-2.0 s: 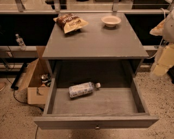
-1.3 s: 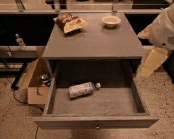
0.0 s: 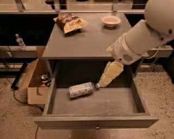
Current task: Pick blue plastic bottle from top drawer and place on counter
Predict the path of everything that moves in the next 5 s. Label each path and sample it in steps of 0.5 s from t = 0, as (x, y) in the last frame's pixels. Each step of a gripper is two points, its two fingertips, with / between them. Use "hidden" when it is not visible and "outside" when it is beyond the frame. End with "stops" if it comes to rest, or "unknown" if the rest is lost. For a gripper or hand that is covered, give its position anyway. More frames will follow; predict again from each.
plastic bottle with blue label: (83, 90) (83, 90) (83, 90) (83, 90) (83, 90) (83, 90) (83, 90) (84, 91) (84, 92) (86, 91) (94, 88)
robot gripper with yellow fingers: (101, 86)/(101, 79) (98, 95)/(97, 85) (93, 100)/(92, 89) (87, 102)/(87, 90) (82, 102)/(81, 90) (78, 102)/(78, 90) (77, 103)/(77, 90) (79, 100)/(78, 88) (80, 98)/(78, 87) (82, 97)/(80, 87) (90, 94)/(89, 83)

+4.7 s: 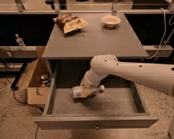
plastic bottle with blue label: (87, 91) (98, 86) (109, 81) (113, 75) (117, 70) (121, 63) (124, 53) (124, 45) (120, 43) (117, 41) (117, 40)
robot gripper with yellow fingers: (83, 97)/(81, 87) (94, 92)/(92, 81) (105, 87)/(104, 75) (109, 82)/(107, 69) (112, 76)/(111, 63) (116, 70)/(114, 57) (118, 60)/(116, 48) (117, 51)/(116, 40) (113, 48)/(113, 37) (109, 45)/(111, 35) (108, 43)/(111, 34)

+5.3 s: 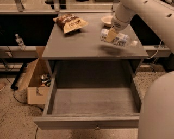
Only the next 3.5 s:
plastic bottle with blue label: (117, 38) (115, 38) (114, 38) (113, 38) (112, 37) (112, 36) (112, 36) (111, 37)
robot gripper with yellow fingers: (108, 42)/(110, 32) (107, 41)/(110, 31) (105, 40)/(109, 31) (104, 39)/(109, 30) (104, 38)/(108, 29) (104, 37)/(108, 29) (99, 39)/(107, 27) (105, 37)/(111, 25)

